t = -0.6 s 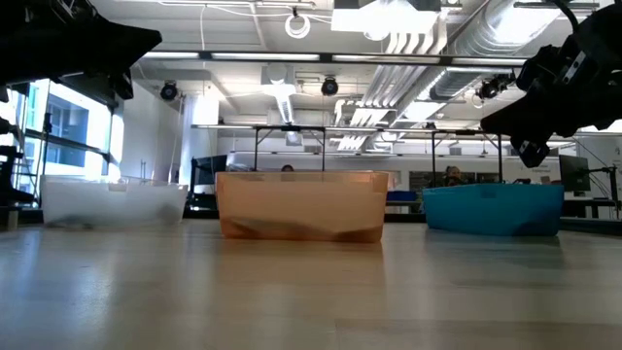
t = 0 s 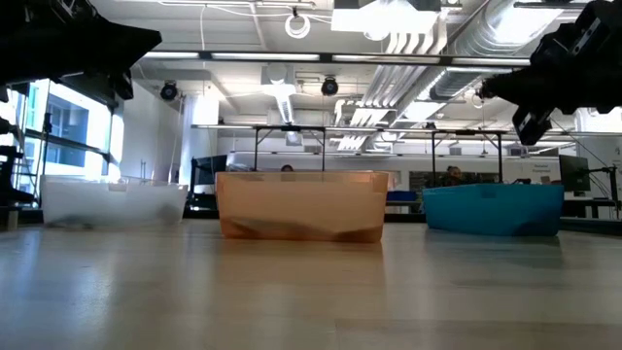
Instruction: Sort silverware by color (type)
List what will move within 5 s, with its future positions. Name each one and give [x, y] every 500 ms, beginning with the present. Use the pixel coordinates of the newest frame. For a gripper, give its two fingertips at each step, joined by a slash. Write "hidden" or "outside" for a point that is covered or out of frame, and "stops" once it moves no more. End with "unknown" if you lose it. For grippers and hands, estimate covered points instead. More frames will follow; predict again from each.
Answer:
robot's left gripper: [167, 24]/[167, 24] [167, 24]/[167, 24] [168, 29]/[168, 28] [165, 30]/[165, 30] [164, 66]/[164, 66] stops

